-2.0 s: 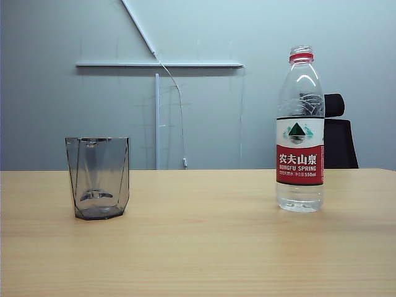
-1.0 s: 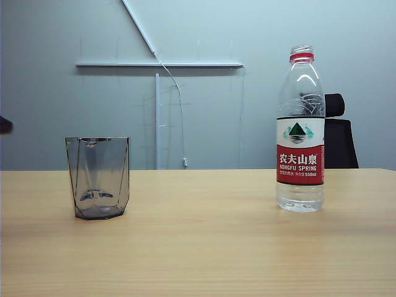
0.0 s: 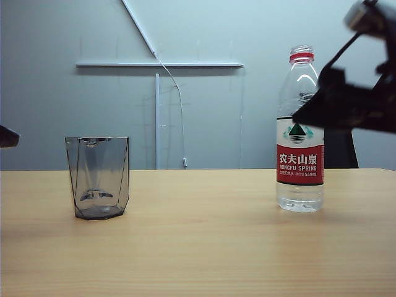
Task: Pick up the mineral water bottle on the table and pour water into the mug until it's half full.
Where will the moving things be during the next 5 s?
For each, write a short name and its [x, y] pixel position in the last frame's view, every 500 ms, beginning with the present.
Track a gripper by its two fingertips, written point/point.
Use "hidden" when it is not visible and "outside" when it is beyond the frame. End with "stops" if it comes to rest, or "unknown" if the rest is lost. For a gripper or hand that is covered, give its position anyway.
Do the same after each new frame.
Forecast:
clear water bottle with red label: [301, 131] [301, 131] [300, 131] [286, 120] [228, 86] [185, 103] [174, 113] [186, 112] [190, 109] stops
robot's left gripper: [31, 145]/[31, 145] [31, 145]/[31, 145] [31, 145]/[31, 145] [26, 119]/[26, 119] outside outside outside outside outside outside outside
robot's right gripper: [299, 119]/[343, 121] [277, 142]/[318, 142] [281, 140]/[305, 141] [278, 128]/[305, 130] [209, 96]/[228, 89] [180, 120]/[190, 101] [182, 133]/[184, 109] [193, 130]/[191, 106] [198, 125]/[194, 101] stops

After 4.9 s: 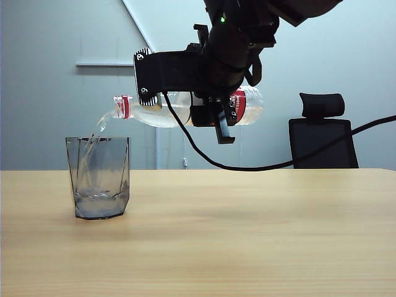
clear water bottle with red label: [191, 107] [192, 107] [193, 107] [194, 111] [194, 115] [235, 127] [271, 131] [265, 131] stops
robot's right gripper: [198, 123]/[194, 99] [200, 123]/[196, 98] [200, 123]/[196, 98] [200, 126]/[198, 102] [189, 133]/[204, 116] [199, 140]/[228, 140] [248, 136]/[277, 139] [241, 132]/[286, 137] [288, 114]/[336, 126] [336, 35]/[336, 35] [362, 47]/[363, 48]

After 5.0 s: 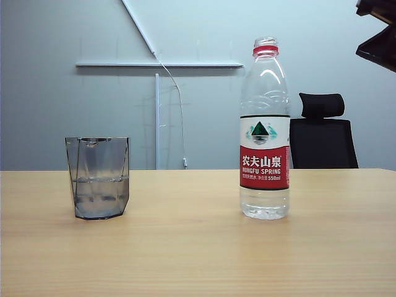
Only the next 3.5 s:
robot's right gripper: [362, 47]/[363, 48] [362, 49]/[362, 50] [381, 89]/[382, 89] outside outside outside outside unknown

